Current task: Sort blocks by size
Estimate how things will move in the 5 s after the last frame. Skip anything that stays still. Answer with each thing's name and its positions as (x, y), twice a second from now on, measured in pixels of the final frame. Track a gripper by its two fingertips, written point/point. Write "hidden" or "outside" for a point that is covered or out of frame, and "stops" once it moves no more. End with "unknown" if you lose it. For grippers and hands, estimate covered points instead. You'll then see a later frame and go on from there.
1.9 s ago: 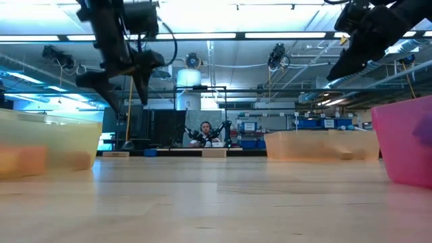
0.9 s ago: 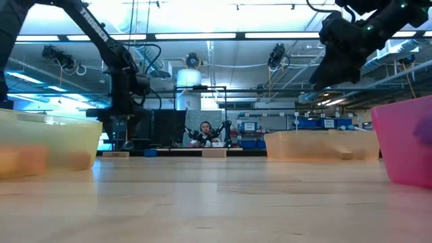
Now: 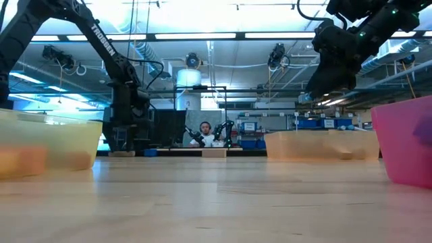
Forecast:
flat wooden block: (121, 154) (121, 155) (121, 155) (132, 156) (133, 156) (133, 156) (133, 156) (132, 156) (162, 139) (198, 119) (235, 98)
robot's left gripper: (113, 152)/(127, 151) (118, 142)/(130, 143) (118, 154)/(131, 154) (132, 150)/(145, 150) (142, 149)/(145, 149) (147, 136)/(150, 138) (141, 143)/(136, 144) (131, 158)/(125, 159) (133, 154)/(132, 155) (174, 121)/(176, 120) (235, 92)/(239, 88)
robot's right gripper: (306, 91)/(310, 98) (305, 90)/(309, 97) (303, 88)/(308, 96) (303, 88)/(308, 96) (303, 88)/(308, 96) (300, 85)/(305, 93) (296, 83)/(301, 92) (293, 89)/(299, 97) (308, 69)/(312, 81) (328, 58)/(329, 71) (328, 59)/(329, 71)

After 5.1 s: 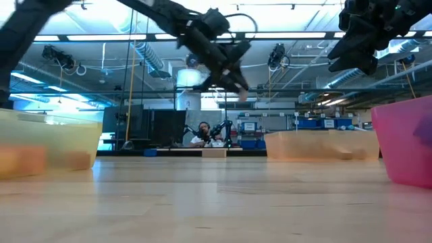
flat wooden block: (242, 94) (267, 116) (289, 142) hidden hidden hidden hidden hidden hidden hidden hidden
rectangular wooden block: (214, 153) (214, 153) (214, 153) (214, 153) (214, 153) (214, 153) (213, 153) (221, 133) (271, 99) (288, 111) hidden
robot's left gripper: (241, 92)/(246, 89) (280, 107)/(284, 103) (285, 135)/(293, 129) (277, 120)/(287, 114) (223, 119)/(229, 116) (219, 143)/(217, 144) (217, 156)/(215, 157) (221, 139)/(221, 139) (272, 99)/(274, 98) (290, 110)/(292, 108) (285, 122)/(294, 115)

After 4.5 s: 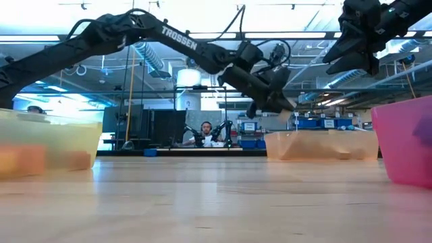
robot's left gripper: (290, 110)/(292, 108) (285, 122)/(294, 115) (256, 106)/(263, 98) (181, 122)/(188, 122) (158, 124)/(164, 126) (146, 134)/(155, 135) (144, 136)/(160, 136) (141, 148)/(160, 148) (142, 151)/(160, 151) (141, 151)/(158, 152) (143, 154)/(157, 155)

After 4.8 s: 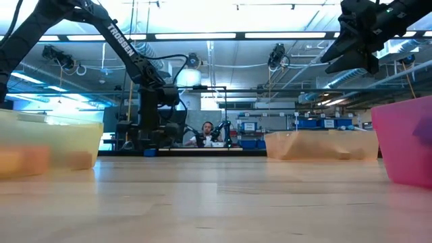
small blue block: (151, 153) (153, 153) (165, 142) (211, 80) (245, 23) (259, 4) (265, 6) (269, 7) (269, 5) (269, 5) (295, 10)
robot's left gripper: (140, 152)/(156, 153) (147, 156)/(158, 157) (159, 150)/(169, 151) (202, 93)/(213, 86) (254, 20)/(260, 3) (264, 11)/outside (270, 17)/outside (276, 7)/outside (276, 7)/outside (275, 10)/outside (272, 15)/outside
robot's right gripper: (321, 63)/(325, 73) (321, 63)/(325, 73) (320, 62)/(324, 72) (318, 59)/(323, 69) (299, 9)/(296, 21) outside/(270, 9) (262, 2)/(264, 13) (261, 6)/(264, 15) (262, 8)/(263, 14) (262, 8)/(263, 14) (274, 11)/(276, 16)

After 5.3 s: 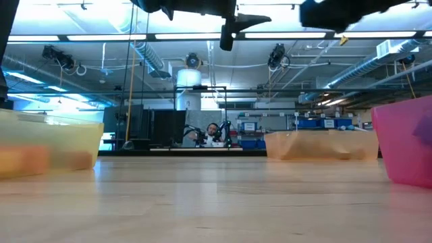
small blue block: (311, 12) (361, 26) hidden hidden hidden hidden hidden hidden hidden hidden hidden
robot's left gripper: (270, 17)/outside (266, 35)/(273, 17) (255, 61)/(263, 44) (236, 72)/(244, 58) (188, 70)/(193, 57) (136, 63)/(137, 53) (115, 57)/(105, 44) (107, 57)/(92, 44) (110, 60)/(96, 47) stops
robot's right gripper: (298, 17)/(297, 24) (361, 29)/(351, 43) outside outside outside outside outside (396, 65)/(396, 82) (366, 61)/(366, 77) (313, 70)/(310, 76) (303, 60)/(295, 69)

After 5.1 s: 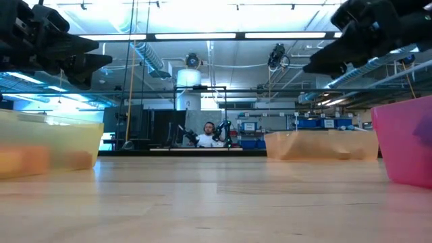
robot's right gripper: (307, 60)/(300, 70) (331, 58)/(322, 70) (341, 33)/(330, 47) (344, 51)/(334, 64) stops

